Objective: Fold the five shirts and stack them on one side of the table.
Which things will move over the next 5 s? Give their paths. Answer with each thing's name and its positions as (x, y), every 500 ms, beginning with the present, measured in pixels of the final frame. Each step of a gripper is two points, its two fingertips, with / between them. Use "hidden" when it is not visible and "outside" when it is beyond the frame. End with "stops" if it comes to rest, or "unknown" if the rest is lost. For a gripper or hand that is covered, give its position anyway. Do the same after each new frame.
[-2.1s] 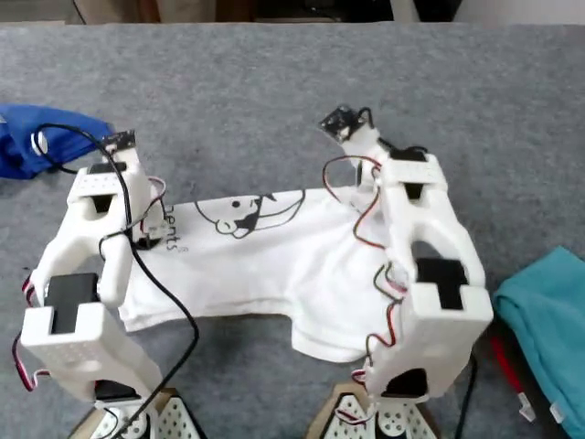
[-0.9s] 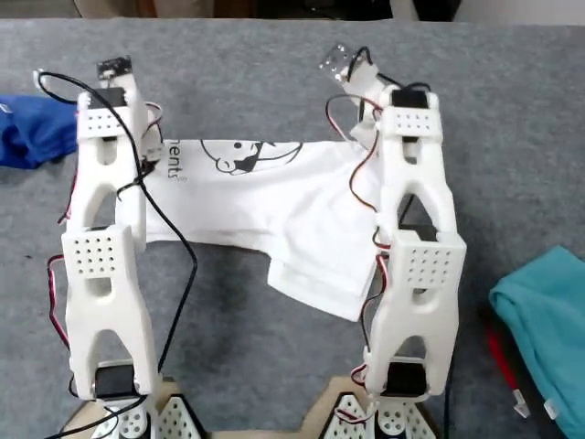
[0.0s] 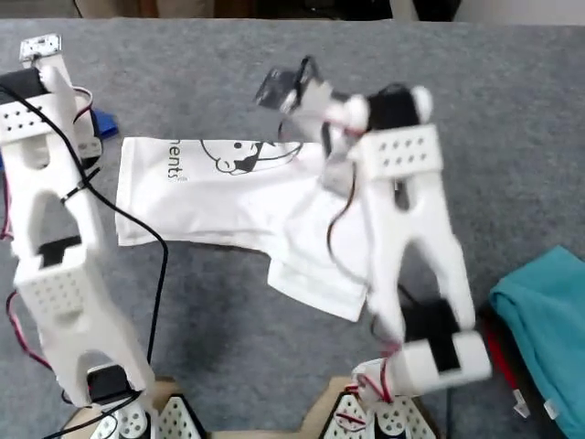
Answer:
left gripper: (93, 172)/(86, 175) (103, 220)/(96, 224) (106, 226)/(99, 230) (106, 226)/(99, 230) (106, 226)/(99, 230) (106, 226)/(99, 230) (106, 226)/(99, 230) (97, 217)/(90, 221) (100, 190)/(93, 193) (130, 202)/(122, 205) (124, 191)/(116, 194)
right gripper: (327, 189)/(334, 184) (292, 266)/(297, 260) (289, 280)/(294, 273) (289, 275)/(294, 268) (292, 270)/(297, 263) (286, 286)/(291, 279) (292, 291)/(298, 285) (300, 270)/(305, 264) (327, 227)/(332, 221) (356, 190)/(362, 184) (370, 172)/(376, 167)

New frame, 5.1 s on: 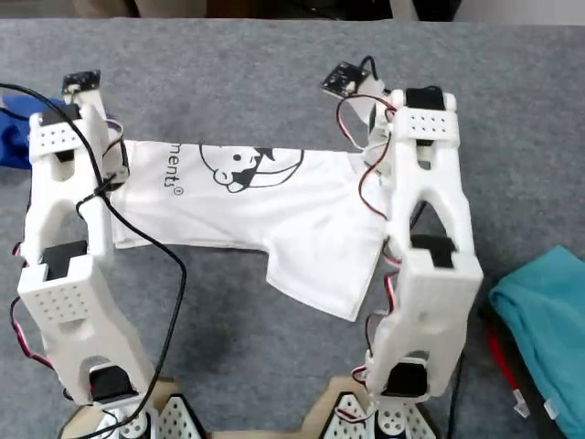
white printed T-shirt: (266, 217) (266, 217) (266, 217) (266, 217) (265, 217) (264, 217) (261, 211) (257, 203) (254, 198) stops
left gripper: (121, 187)/(113, 191) (118, 188)/(111, 192) (116, 231)/(109, 235) (102, 241)/(95, 246) stops
right gripper: (372, 170)/(378, 165) (321, 244)/(326, 238) (301, 292)/(306, 283) (295, 309)/(304, 294) (292, 310)/(299, 299) (290, 310)/(295, 303) (297, 274)/(302, 268) (307, 229)/(312, 223) (307, 200)/(312, 193) (305, 179)/(310, 167) (286, 216)/(290, 204)

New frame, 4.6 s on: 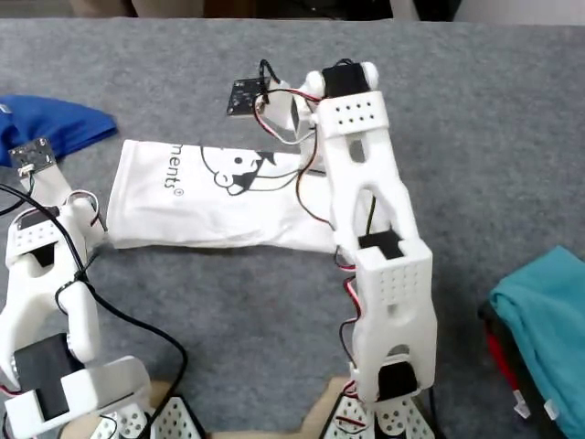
white printed T-shirt: (253, 198) (253, 198) (253, 198) (253, 198) (253, 198) (253, 198) (253, 198) (247, 200) (235, 204) (221, 207) (208, 209)
left gripper: (102, 241)/(95, 246) (102, 241)/(95, 246) (102, 241)/(95, 246) (107, 228)/(92, 235) (119, 195)/(85, 206) (129, 193)/(96, 205) (137, 208)/(107, 215) (132, 214)/(120, 217) (139, 211)/(131, 213) (150, 206)/(142, 208) (161, 200)/(153, 202)
right gripper: (305, 175)/(310, 162) (281, 226)/(285, 215) (279, 217)/(283, 209) (298, 205)/(302, 197) (347, 186)/(352, 178) (367, 217)/(373, 210) (370, 227)/(376, 219) (375, 226)/(381, 219) (382, 235)/(389, 229) (390, 246)/(397, 242) (397, 257)/(405, 255)

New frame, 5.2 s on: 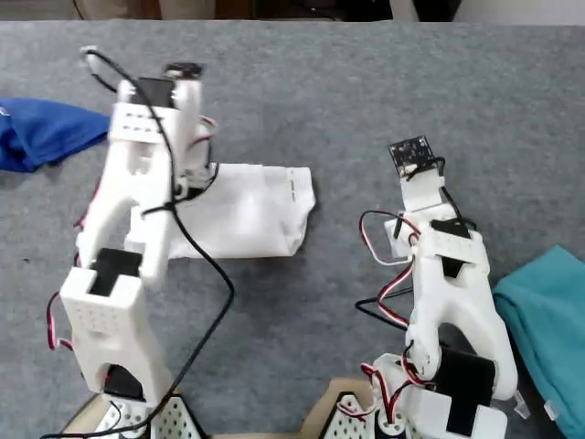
white printed T-shirt: (218, 209) (232, 208) (238, 207) stops
left gripper: (194, 197)/(186, 198) (247, 212)/(239, 212) (280, 216)/(272, 215) (297, 216)/(289, 216) (308, 212)/(293, 211) (276, 189)/(250, 186) (183, 159)/(171, 161) (182, 170)/(173, 171) stops
right gripper: (397, 257)/(405, 255) (397, 257)/(405, 255) (397, 257)/(405, 255) (397, 257)/(405, 255) (397, 257)/(405, 255) (395, 254)/(404, 252) (374, 247)/(382, 243) (307, 240)/(313, 234) (293, 238)/(300, 232) (281, 251)/(287, 245) (286, 256)/(293, 249)

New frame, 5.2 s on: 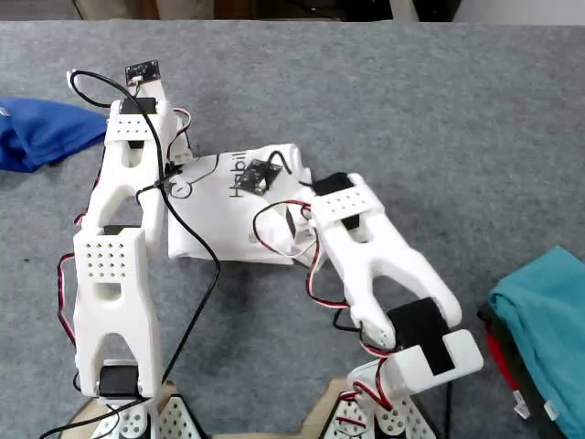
left gripper: (179, 173)/(171, 175) (177, 166)/(168, 168) (164, 153)/(156, 155) (163, 180)/(155, 181) (182, 241)/(174, 241) (191, 268)/(183, 268) (187, 237)/(179, 238) (186, 201)/(179, 204) (190, 201)/(183, 205) (192, 194)/(184, 197) (167, 174)/(160, 178)
right gripper: (296, 257)/(303, 251) (299, 230)/(306, 224) (283, 183)/(289, 176) (267, 158)/(273, 151) (266, 161)/(273, 154) (275, 161)/(282, 154) (280, 147)/(287, 141) (271, 166)/(277, 160) (278, 190)/(285, 185) (278, 181)/(286, 176) (286, 194)/(294, 190)

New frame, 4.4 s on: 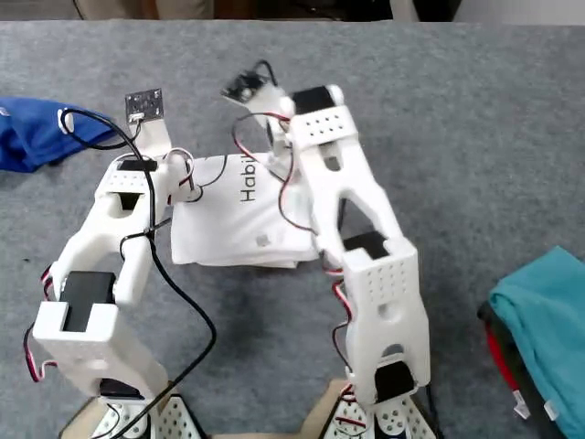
white printed T-shirt: (246, 209) (246, 209) (246, 209) (246, 209) (246, 209) (246, 209) (248, 208) (250, 207) (276, 203) (337, 196) (453, 224)
left gripper: (197, 198)/(189, 201) (172, 178)/(165, 182) (153, 165)/(146, 169) (149, 163)/(142, 168) (150, 162)/(142, 167) (152, 161)/(144, 166) (154, 164)/(146, 169) (155, 168)/(148, 173) (154, 170)/(147, 175) (149, 171)/(142, 175) (135, 173)/(127, 177)
right gripper: (277, 178)/(284, 173) (284, 191)/(292, 187) (277, 212)/(286, 208) (274, 234)/(283, 231) (278, 244)/(290, 243) (267, 242)/(282, 247) (266, 242)/(279, 246) (265, 242)/(275, 246) (293, 233)/(300, 237) (362, 213)/(368, 218) (479, 214)/(484, 220)

